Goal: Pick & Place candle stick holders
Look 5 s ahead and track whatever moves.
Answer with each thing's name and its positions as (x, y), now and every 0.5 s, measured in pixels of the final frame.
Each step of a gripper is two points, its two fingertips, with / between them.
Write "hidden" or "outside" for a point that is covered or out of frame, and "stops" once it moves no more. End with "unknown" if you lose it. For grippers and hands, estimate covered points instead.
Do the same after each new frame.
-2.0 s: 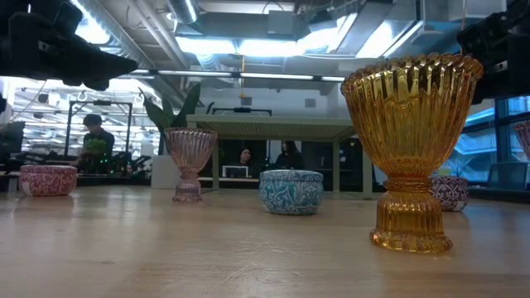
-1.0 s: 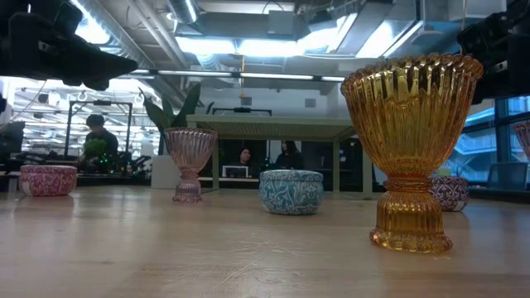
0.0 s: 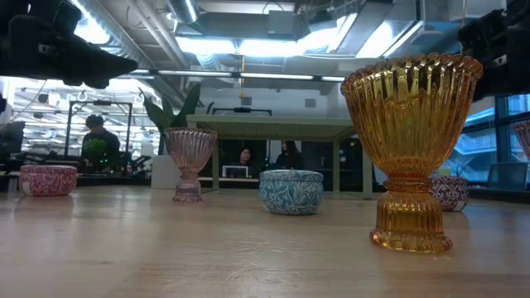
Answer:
pink ribbed glass candle holder: (190, 164) (190, 164) (190, 164) (190, 164) (190, 164) (190, 164) (190, 164) (190, 164) (191, 163) (194, 161) (204, 141)
robot's left gripper: (135, 67)/(135, 67) (131, 62)/(131, 62) (131, 32)/(131, 32) (133, 16)/(131, 13) (151, 15)/(148, 7) (181, 18)/(179, 12) (192, 73)/(193, 68) (183, 123)/(187, 120) (179, 147)/(182, 146) (191, 139)/(192, 139) (236, 75)/(236, 74)
robot's right gripper: (407, 81)/(406, 81) (410, 33)/(409, 35) (410, 24)/(410, 25) (401, 14)/(399, 20) (394, 19)/(393, 25) (392, 26)/(392, 31) stops

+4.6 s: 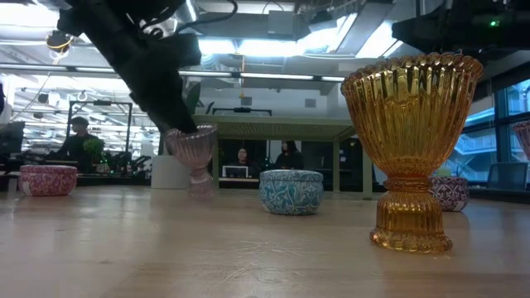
pink ribbed glass candle holder: (195, 161) (206, 136) (217, 111) (226, 95) (225, 107) stops
robot's left gripper: (197, 136)/(197, 135) (244, 55)/(244, 54) (234, 42)/(235, 41) (219, 89)/(220, 88) (217, 98)/(218, 98) (218, 98)/(219, 97) (217, 99)/(220, 97) (222, 96)/(225, 94) (233, 75)/(236, 73) (225, 5)/outside (204, 8)/(201, 2)

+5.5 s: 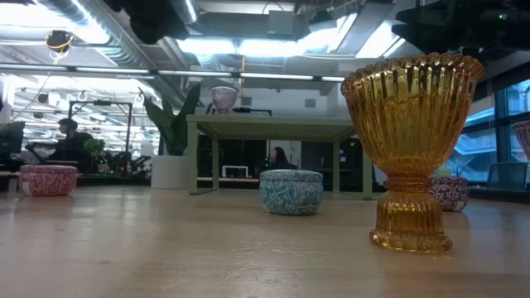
robot's left gripper: (185, 35)/(181, 29) (113, 7)/outside (48, 27)/(31, 15) (55, 65)/(46, 57) (45, 87)/(38, 81) outside outside outside outside outside (130, 63)/(129, 62)
robot's right gripper: (395, 17)/(391, 28) (395, 17)/(391, 28) (397, 10)/(393, 21) (395, 9)/(391, 20) (370, 21)/(365, 32) (367, 26)/(362, 37) (368, 34)/(363, 45) (368, 32)/(363, 43) (368, 32)/(363, 43) (367, 28)/(362, 38) (366, 23)/(361, 33)

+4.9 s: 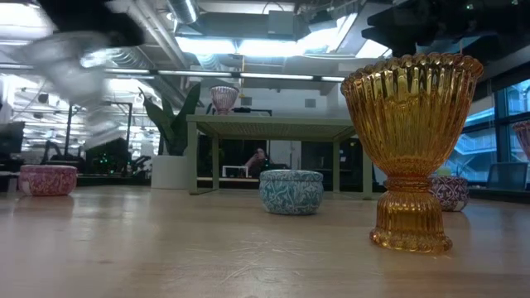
clear ribbed glass candle holder: (76, 86) (241, 60) (270, 67) (258, 88) (256, 92) (254, 95) (252, 98) (255, 100) (258, 102) stops
robot's left gripper: (90, 72)/(88, 71) (243, 45)/(243, 44) (258, 61)/(259, 61) (245, 79)/(246, 78) (242, 82)/(243, 82) (241, 85)/(242, 84) (241, 89)/(242, 89) (244, 89)/(246, 88) (249, 100)/(250, 99) stops

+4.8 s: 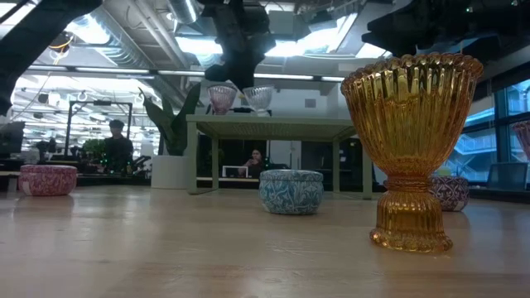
robot's left gripper: (248, 97)/(250, 96) (249, 96)/(250, 95) (249, 96)/(252, 95) (247, 98)/(251, 97) (250, 98)/(253, 96) (249, 88)/(253, 86) (250, 46)/(252, 43) (240, 30)/(241, 28) (225, 49)/(224, 46) (222, 54)/(220, 50) (221, 53)/(219, 50)
robot's right gripper: (366, 29)/(362, 38) (366, 28)/(361, 38) (366, 28)/(361, 38) (366, 29)/(362, 38) (366, 30)/(362, 40) (367, 35)/(363, 44) (369, 40)/(364, 49) (377, 43)/(368, 54) (363, 47)/(354, 61) (359, 23)/(344, 50) (397, 54)/(374, 82)

